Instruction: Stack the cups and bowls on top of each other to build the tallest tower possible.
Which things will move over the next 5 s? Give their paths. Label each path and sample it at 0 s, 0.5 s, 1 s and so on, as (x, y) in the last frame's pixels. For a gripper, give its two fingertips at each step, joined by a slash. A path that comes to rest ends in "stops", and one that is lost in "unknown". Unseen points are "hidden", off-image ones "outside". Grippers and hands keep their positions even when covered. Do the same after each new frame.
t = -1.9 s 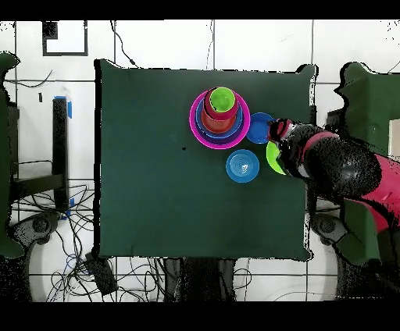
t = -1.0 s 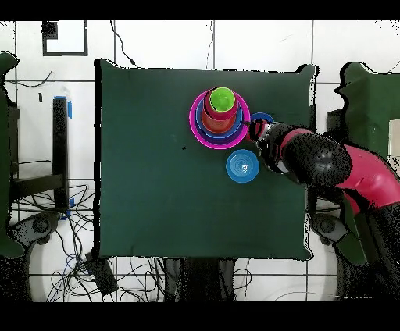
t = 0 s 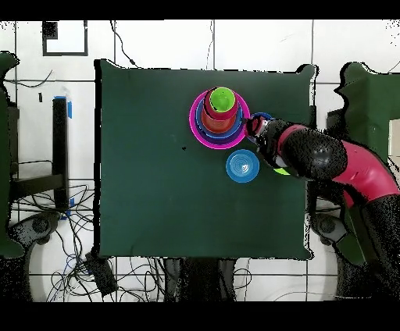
gripper: (250, 120)/(261, 125) (259, 113)/(270, 117) (267, 106)/(279, 110) (265, 101)/(276, 104) (263, 98)/(274, 100) (262, 99)/(273, 101) (263, 100)/(274, 102) (267, 97)/(277, 98) (266, 98)/(276, 99) (263, 101)/(273, 102) (257, 112)/(267, 111)

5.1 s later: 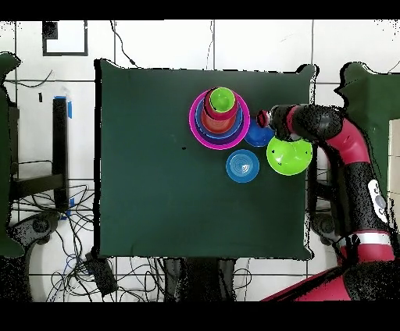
gripper: (254, 114)/(264, 113) (254, 112)/(263, 110) (251, 110)/(261, 107) (252, 111)/(262, 108) (262, 109)/(272, 105) (275, 101)/(285, 97) (274, 102)/(284, 97) (272, 104)/(282, 99) (261, 110)/(271, 105) (256, 115)/(265, 110) (255, 117)/(264, 112)

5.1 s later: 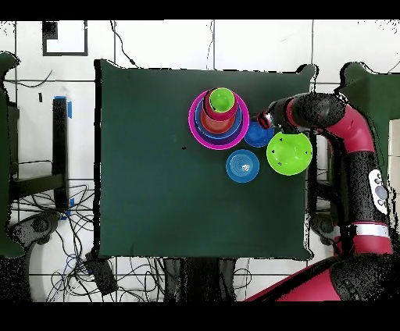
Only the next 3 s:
dark blue cup: (259, 132) (259, 132) (258, 132) (257, 134) (254, 136) (246, 134) (246, 134)
gripper: (255, 118)/(264, 112) (255, 119)/(263, 112) (254, 120)/(262, 113) (249, 124)/(257, 117) (251, 125)/(255, 121) (254, 124)/(254, 124) (254, 123)/(254, 123)

